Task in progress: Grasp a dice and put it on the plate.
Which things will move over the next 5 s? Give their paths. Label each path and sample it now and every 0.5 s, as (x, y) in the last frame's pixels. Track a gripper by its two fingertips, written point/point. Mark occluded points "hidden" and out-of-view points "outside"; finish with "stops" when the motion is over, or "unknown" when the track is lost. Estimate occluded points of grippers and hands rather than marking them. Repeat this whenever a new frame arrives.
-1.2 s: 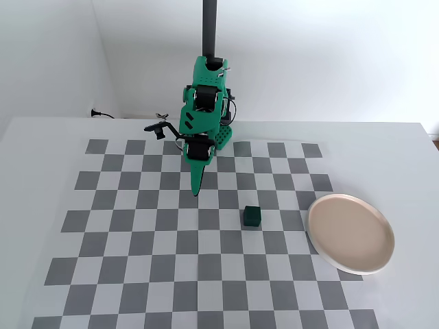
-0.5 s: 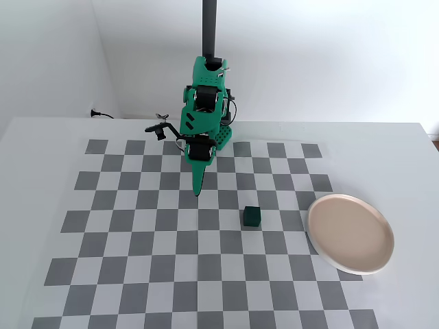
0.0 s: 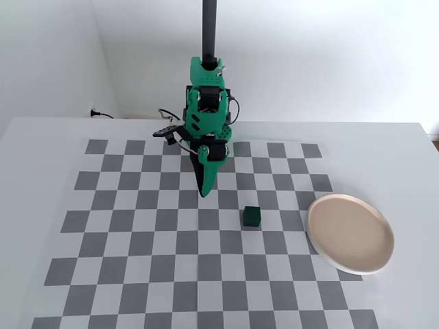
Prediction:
dark green cube: (252, 216) (252, 216) (252, 216) (252, 216) (252, 216) (252, 216) (252, 216) (262, 215) (275, 214) (316, 206) (340, 219)
gripper: (203, 198)/(203, 198) (204, 198)/(204, 198) (220, 196)/(220, 196) (238, 198)/(250, 194) (244, 207)/(263, 200) (244, 219)/(263, 213) (244, 224)/(262, 217) (246, 227)/(257, 222) (267, 223)/(277, 218) (309, 217)/(318, 209) (340, 230)/(347, 221)

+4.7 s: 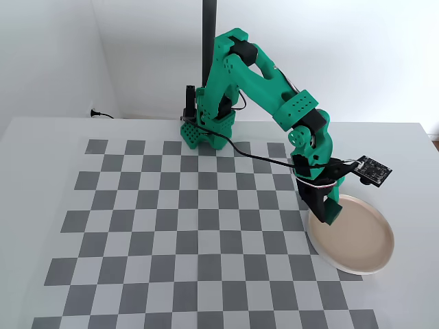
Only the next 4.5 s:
dark green cube: (330, 211) (346, 225) stops
gripper: (324, 221)/(332, 213) (341, 233)/(348, 224) (339, 231)/(350, 217) (344, 203)/(354, 191) (324, 163)/(324, 163) (259, 175)/(259, 175) (222, 184)/(222, 184) (209, 190)/(209, 190) (199, 196)/(199, 196) (199, 196)/(199, 197)

